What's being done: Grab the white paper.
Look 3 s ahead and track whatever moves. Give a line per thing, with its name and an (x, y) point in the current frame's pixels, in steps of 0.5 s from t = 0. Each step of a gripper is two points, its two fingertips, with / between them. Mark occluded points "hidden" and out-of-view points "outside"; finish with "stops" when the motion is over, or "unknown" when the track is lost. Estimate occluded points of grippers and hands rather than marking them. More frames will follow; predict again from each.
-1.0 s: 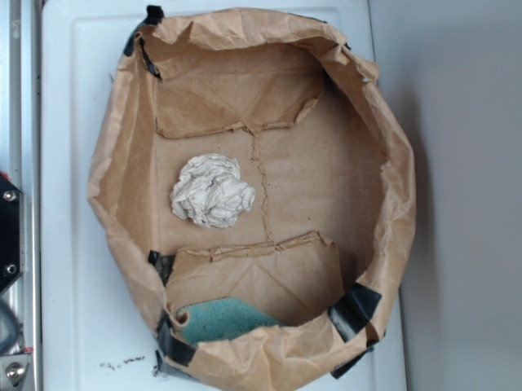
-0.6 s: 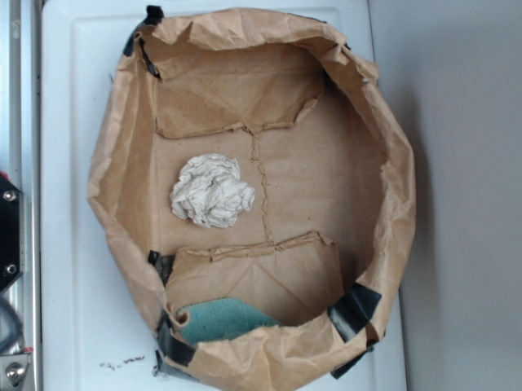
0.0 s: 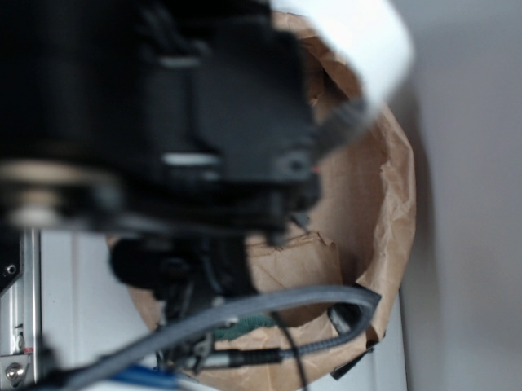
black robot gripper: (208, 143)/(197, 314) (229, 132)/(224, 259) (230, 143)/(227, 250) (223, 151)/(219, 239) (216, 169)/(215, 212) (202, 169)/(202, 211) (184, 179)/(184, 226)

